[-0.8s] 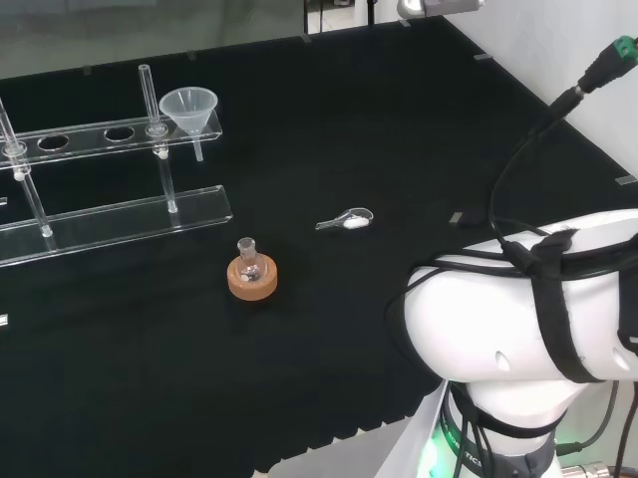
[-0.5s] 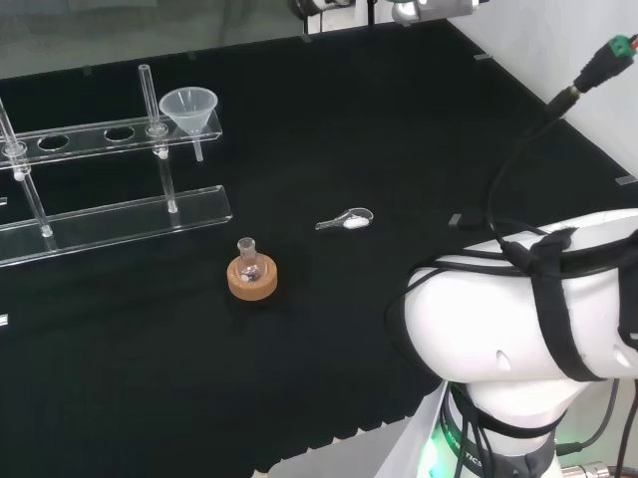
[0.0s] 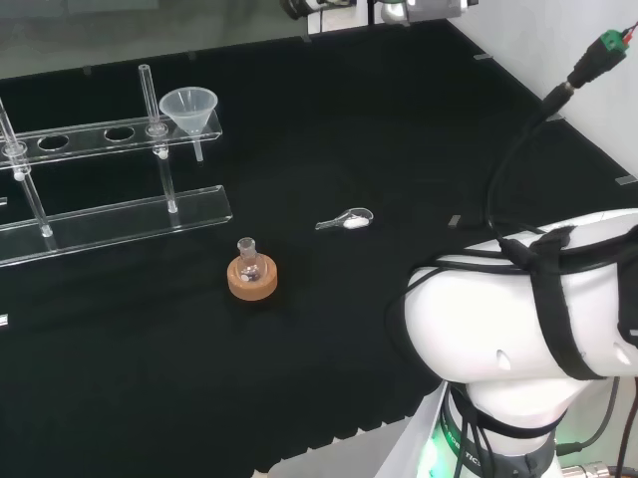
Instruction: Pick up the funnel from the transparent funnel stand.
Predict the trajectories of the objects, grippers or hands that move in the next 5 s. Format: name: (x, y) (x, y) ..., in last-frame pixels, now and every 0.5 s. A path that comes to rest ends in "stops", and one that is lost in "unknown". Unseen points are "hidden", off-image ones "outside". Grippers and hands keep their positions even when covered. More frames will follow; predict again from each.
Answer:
robot's hand: outside outside outside (227, 16) (214, 43) (210, 52) (205, 63) (186, 74) (181, 96) (172, 101) (177, 103)

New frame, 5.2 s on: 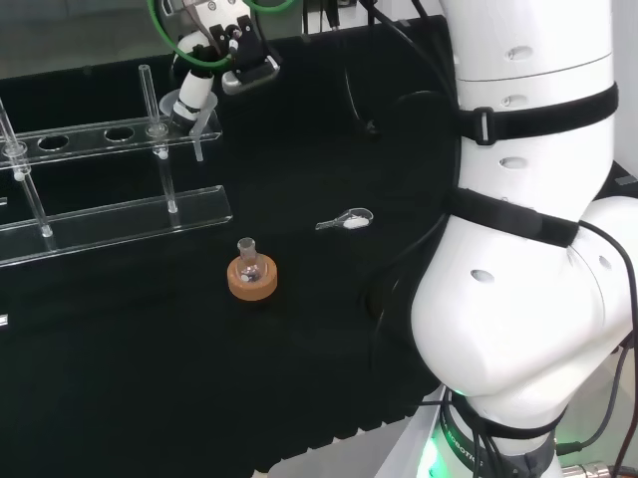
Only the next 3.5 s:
translucent plastic funnel: (189, 113) (189, 113) (189, 112) (189, 111) (189, 109) (188, 106) (186, 96) (184, 79)
robot's hand: (179, 105) (186, 107) (188, 110) (189, 109) (192, 113) (191, 112) (192, 104) (192, 81)

